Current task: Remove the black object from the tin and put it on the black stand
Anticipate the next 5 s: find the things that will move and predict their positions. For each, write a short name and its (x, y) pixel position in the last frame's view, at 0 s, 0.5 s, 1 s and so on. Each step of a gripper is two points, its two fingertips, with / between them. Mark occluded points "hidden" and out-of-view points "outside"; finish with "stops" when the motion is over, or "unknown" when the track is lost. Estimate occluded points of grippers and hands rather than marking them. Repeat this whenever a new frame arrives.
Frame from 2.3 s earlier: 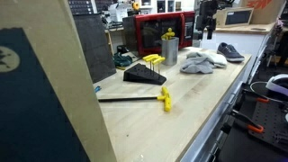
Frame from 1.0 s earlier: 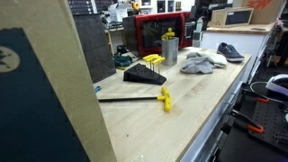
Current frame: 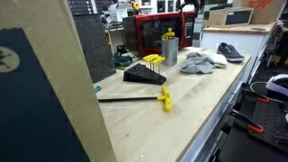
long black hex key with yellow T-handle: (170, 45) (170, 45) (170, 45) (170, 45) (171, 45) (171, 45) (171, 45) (173, 40) (175, 34) (177, 26) (181, 12)
gripper: (195, 18)/(180, 17) (186, 20)/(171, 20) (178, 26)/(163, 26) (182, 28)/(167, 29) (180, 29)/(172, 30) (183, 29)/(169, 30) (180, 33)/(170, 34) (176, 31)/(172, 31) (177, 26)/(173, 26) (181, 10)/(177, 10) outside

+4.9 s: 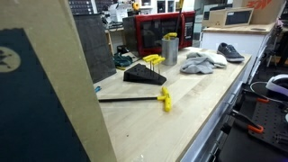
long black hex key with yellow T-handle: (179, 16) (186, 3) (176, 2) (164, 2) (157, 1) (156, 1) (150, 5) (143, 15) (143, 25) (143, 31) (144, 36)
gripper: outside outside outside outside outside outside outside (145, 0)/(140, 1) (145, 8)/(140, 9) (144, 14)/(140, 15) (145, 19)/(141, 20)

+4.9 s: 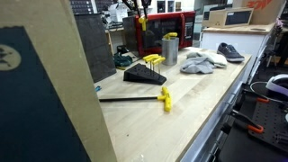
long black hex key with yellow T-handle: (144, 36) (143, 39) (142, 41) (140, 43) (138, 43) (136, 44) (134, 44) (131, 44) (131, 44) (132, 44) (133, 43)
gripper: (145, 18)/(141, 20) (145, 20)/(141, 22) (144, 23)/(140, 24) (139, 25)/(135, 26) (136, 26)/(132, 27) (136, 26)/(132, 27) (134, 26)/(130, 27) (132, 27)/(127, 27) (131, 27)/(126, 28) (132, 27)/(128, 27) (133, 25)/(129, 25)

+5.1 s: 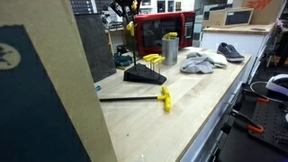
long black hex key with yellow T-handle: (133, 43) (134, 45) (133, 45) (132, 45) (132, 45) (133, 45) (134, 45) (138, 45) (142, 45) (144, 44) (146, 44)
gripper: (134, 25)/(129, 26) (135, 27)/(130, 28) (134, 27)/(129, 28) (132, 27)/(128, 28) (133, 27)/(128, 28) (135, 28)/(130, 29) (135, 28)/(130, 29) (138, 28)/(133, 28) (144, 27)/(140, 28) (145, 27)/(141, 27) (149, 27)/(145, 27)

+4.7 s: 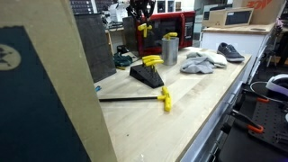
long black hex key with yellow T-handle: (145, 44) (146, 44) (146, 44) (144, 46) (142, 48) (141, 51) stops
gripper: (147, 26)/(143, 27) (149, 27)/(145, 27) (149, 26)/(145, 27) (148, 27)/(144, 27) (145, 29)/(141, 30) (141, 32)/(135, 34) (145, 23)/(130, 26) (141, 17)/(124, 19) (128, 24)/(113, 23) (124, 33)/(119, 33) (134, 35)/(134, 35)

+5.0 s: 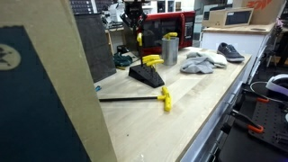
long black hex key with yellow T-handle: (141, 52) (148, 51) stops
gripper: (134, 35)/(134, 35) (144, 33)/(144, 33) (150, 31)/(150, 31) (150, 31)/(150, 31) (151, 31)/(151, 31) (155, 29)/(155, 29) (147, 16)/(147, 16) (135, 26)/(135, 26) (147, 34)/(146, 34) (159, 38)/(159, 38) (151, 37)/(151, 38)

